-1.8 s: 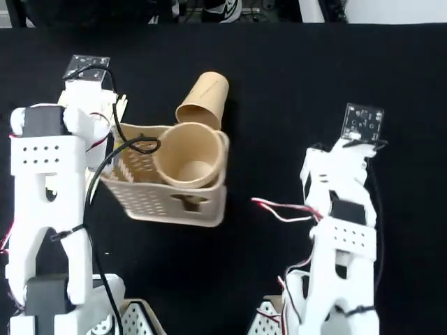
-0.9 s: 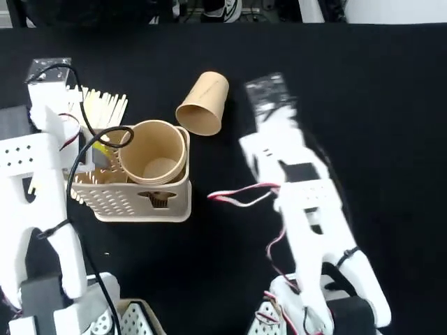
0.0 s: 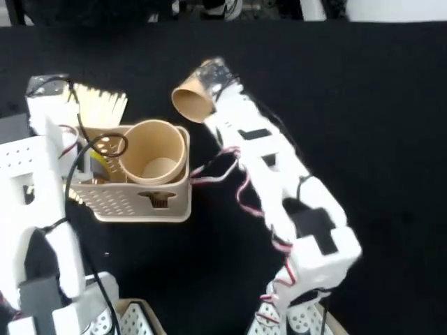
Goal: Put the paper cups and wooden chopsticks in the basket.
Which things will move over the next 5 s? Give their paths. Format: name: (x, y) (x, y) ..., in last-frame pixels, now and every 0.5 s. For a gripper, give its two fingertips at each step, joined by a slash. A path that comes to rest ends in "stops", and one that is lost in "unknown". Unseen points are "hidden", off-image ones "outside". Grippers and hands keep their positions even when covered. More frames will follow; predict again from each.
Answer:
beige plastic basket: (129, 174) (129, 174) (129, 174) (129, 174) (133, 174) (155, 171) (177, 167) (194, 165) stops
stacked brown paper cups: (152, 154) (152, 154) (152, 154) (151, 155) (156, 155) (179, 154) (203, 153) (222, 152) stops
brown paper cup: (200, 91) (200, 91) (200, 91) (196, 100) (198, 105) (218, 101) (239, 97) (253, 94) (246, 99) (238, 111) (230, 137)
left gripper: (101, 170)/(110, 172) (101, 170)/(110, 172) (99, 169)/(109, 172) (94, 167)/(104, 170) (94, 164)/(103, 167) (112, 155)/(121, 157) (131, 147)/(139, 147) (145, 139)/(156, 139) (145, 137)/(166, 138) (128, 134)/(160, 135) (85, 128)/(127, 129)
right gripper: (205, 115)/(222, 106) (214, 115)/(230, 106) (198, 131)/(213, 121) (205, 124)/(215, 118) (216, 117)/(223, 113) (242, 109)/(250, 104) (269, 101)/(278, 96) (289, 95)/(298, 90) (279, 99)/(288, 94) (270, 110)/(279, 106) (261, 132)/(271, 128)

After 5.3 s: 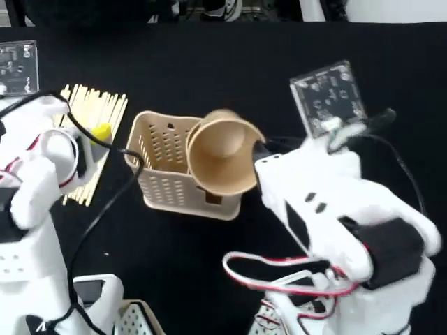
brown paper cup: (225, 152) (227, 153) (218, 157) (216, 154) (218, 149) (219, 145) stops
pile of wooden chopsticks: (79, 142) (79, 142) (79, 142) (79, 142) (79, 142) (78, 142) (75, 141) (72, 140) (68, 140) stops
wooden chopstick: (80, 144) (80, 144) (80, 144) (80, 144) (80, 144) (79, 143) (77, 140) (75, 137) (65, 135) (57, 132) (52, 119)
pair of wooden chopsticks: (87, 145) (87, 145) (87, 145) (87, 145) (87, 145) (86, 145) (81, 143) (77, 140) (67, 139) (60, 139) (59, 135)
wooden chopstick: (94, 147) (94, 147) (94, 147) (94, 147) (94, 147) (92, 147) (87, 146) (81, 144) (70, 144) (63, 149) (73, 173)
left gripper: (59, 124)/(108, 126) (53, 128)/(99, 129) (37, 137)/(83, 137) (37, 144)/(82, 143) (40, 149)/(86, 149) (46, 152)/(89, 152) (58, 143)/(88, 144) (71, 135)/(87, 136) (65, 131)/(77, 132) (55, 124)/(67, 125) (46, 109)/(57, 109)
right gripper: (256, 145)/(265, 141) (254, 136)/(264, 132) (233, 130)/(243, 125) (262, 141)/(272, 138) (304, 156)/(316, 154) (336, 171)/(348, 171) (326, 187)/(337, 187) (316, 204)/(326, 204) (312, 211)/(321, 211) stops

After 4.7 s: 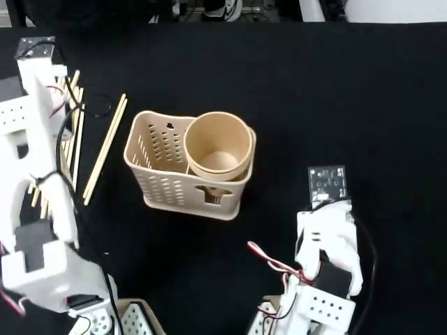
wooden chopstick: (56, 131) (49, 112) (42, 115) (47, 104) (58, 98) (95, 108) (153, 238) hidden hidden hidden hidden
pair of wooden chopsticks: (59, 140) (59, 133) (47, 154) (35, 166) (24, 176) (24, 176) (24, 176) (24, 176) (24, 176) (24, 176) (21, 180)
wooden chopstick: (63, 152) (80, 187) (119, 181) stops
left gripper: (53, 120)/(66, 120) (40, 101)/(52, 101) (14, 89)/(22, 86) (29, 92)/(39, 88) (50, 96)/(61, 91) (90, 104)/(100, 101) (114, 112)/(139, 108) (66, 128)/(103, 116) (27, 147)/(65, 131) (5, 167)/(38, 150) (0, 176)/(20, 162)

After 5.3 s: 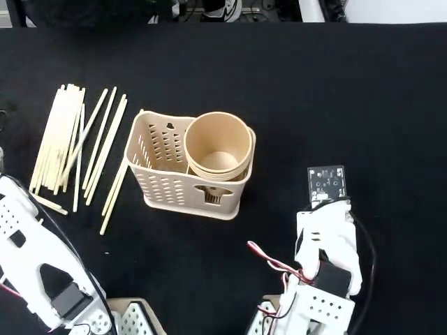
pair of wooden chopsticks: (17, 187) (11, 180) (31, 142) (59, 110) (106, 106) (124, 117) (142, 127) (149, 131) stops
left gripper: (0, 178)/(1, 171) (0, 170)/(0, 166) (14, 126)/(20, 121) (39, 91)/(49, 85) (97, 96)/(107, 92) (116, 109)/(127, 107) (135, 122)/(146, 122) (78, 138)/(108, 131) (21, 140)/(65, 134) (25, 131)/(66, 130) (50, 135)/(70, 138)
right gripper: (312, 211)/(321, 211) (312, 211)/(321, 211) (311, 211)/(321, 211) (309, 210)/(318, 210) (303, 208)/(312, 208) (300, 205)/(310, 205) (298, 203)/(308, 203) stops

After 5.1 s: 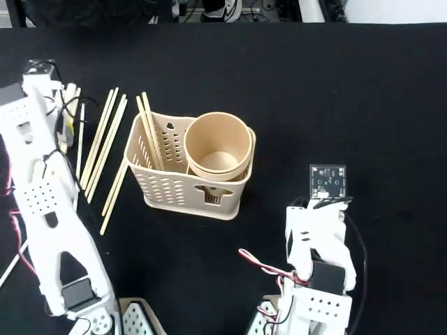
wooden chopstick: (60, 137) (60, 134) (46, 127) (41, 115) (49, 98) (58, 82) (85, 95) (116, 115) (148, 136) stops
left gripper: (56, 136)/(71, 140) (56, 134)/(68, 137) (42, 127)/(53, 129) (40, 119)/(51, 120) (57, 112)/(68, 111) (74, 105)/(85, 102) (92, 110)/(107, 107) (111, 117)/(131, 115) (129, 124)/(154, 124) (86, 115)/(115, 112) (70, 112)/(100, 106)

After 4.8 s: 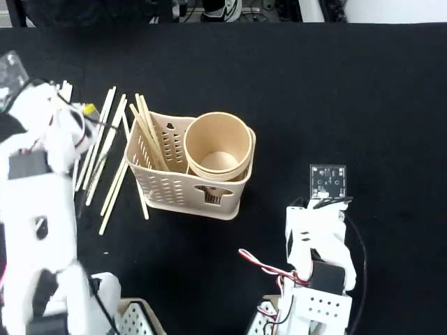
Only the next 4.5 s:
wooden chopstick: (105, 148) (105, 148) (103, 145) (96, 141) (85, 133) (76, 124) (64, 122) (71, 96) (82, 108) (112, 114)
left gripper: (59, 110)/(92, 105) (78, 120)/(109, 118) (91, 128)/(112, 128) (92, 127)/(104, 127) (79, 114)/(91, 114) (68, 97)/(79, 96) (57, 85)/(69, 84) (62, 85)/(72, 82) (76, 104)/(87, 102) (108, 114)/(119, 114)

